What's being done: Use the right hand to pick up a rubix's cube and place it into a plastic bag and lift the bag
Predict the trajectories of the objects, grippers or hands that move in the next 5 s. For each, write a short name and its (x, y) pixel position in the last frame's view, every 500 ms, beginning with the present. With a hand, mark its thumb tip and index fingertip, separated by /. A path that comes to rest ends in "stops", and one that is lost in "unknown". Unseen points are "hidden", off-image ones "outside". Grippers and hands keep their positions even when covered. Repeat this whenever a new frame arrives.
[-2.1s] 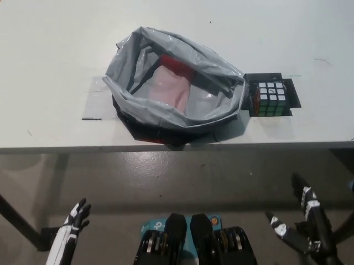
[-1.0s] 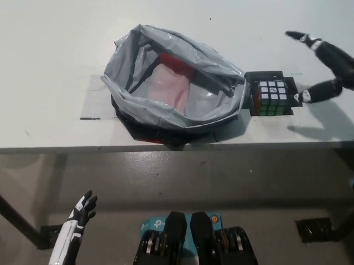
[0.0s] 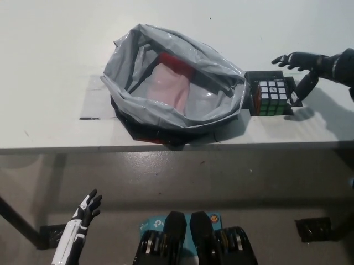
Rubik's cube: (270, 99) (270, 99) (270, 99) (270, 99) (271, 97) (274, 93) (277, 80) (275, 58) (271, 26) hidden (158, 13)
right robot hand: (289, 103)/(272, 62) (275, 111)/(258, 70) (274, 116)/(256, 75) (274, 118)/(256, 76) (270, 113)/(259, 76) (266, 107)/(269, 75) (265, 93)/(269, 66) (267, 58)/(278, 37) (272, 21)/(286, 10) (240, 3)/(252, 0) (184, 3)/(192, 0)

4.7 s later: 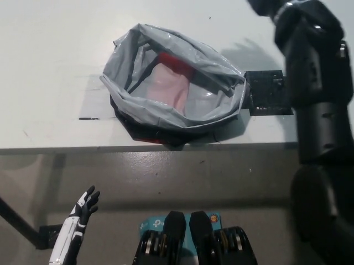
Rubik's cube: hidden (158, 13) (169, 52) (162, 75) (159, 89) (160, 89) stops
grey and black plastic bag: (172, 86) (172, 86) (172, 86) (172, 86) (172, 86) (172, 86) (172, 86) (172, 86) (173, 86) (175, 85) (179, 85)
left robot hand: (99, 192)/(93, 186) (100, 192)/(95, 186) (100, 190)/(95, 184) (100, 188)/(95, 182) (100, 187)/(95, 181) stops
right robot hand: (217, 0)/(229, 0) (163, 5)/(167, 0) (166, 43)/(169, 31) (165, 74)/(161, 49) (162, 64)/(165, 36) (177, 24)/(190, 0) (210, 54)/(213, 12) (219, 84)/(218, 33) (229, 89)/(229, 42) (235, 89)/(238, 46) (242, 87)/(251, 62)

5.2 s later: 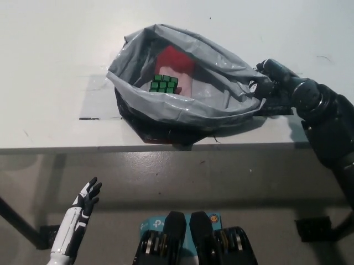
grey and black plastic bag: (181, 86) (183, 85) (174, 75) (161, 57) (149, 36) (136, 12) (127, 0) (144, 6) (165, 49) (187, 72) (202, 72)
left robot hand: (101, 183)/(96, 178) (102, 180)/(97, 174) (102, 180)/(97, 174) (102, 181)/(97, 175) (102, 182)/(97, 176) (102, 181)/(97, 176) (102, 179)/(98, 170) (102, 178)/(101, 157) (103, 178)/(102, 157) stops
right robot hand: (245, 86)/(256, 68) (247, 68)/(257, 51) (232, 30)/(243, 11) (216, 5)/(226, 0) outside outside outside outside (218, 0)/(229, 0) (216, 35)/(230, 17) (238, 36)/(245, 8)

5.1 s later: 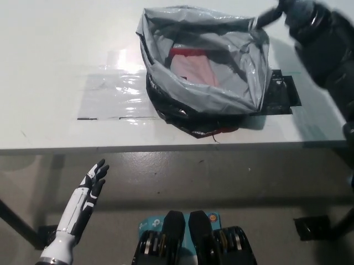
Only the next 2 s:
left robot hand: (104, 180)/(104, 160) (105, 180)/(105, 159) (106, 176)/(106, 155) (112, 164)/(106, 141) (115, 154)/(104, 131)
right robot hand: (249, 28)/(252, 0) outside (239, 0)/(257, 0) (243, 115)/(262, 57) (248, 173)/(273, 108)

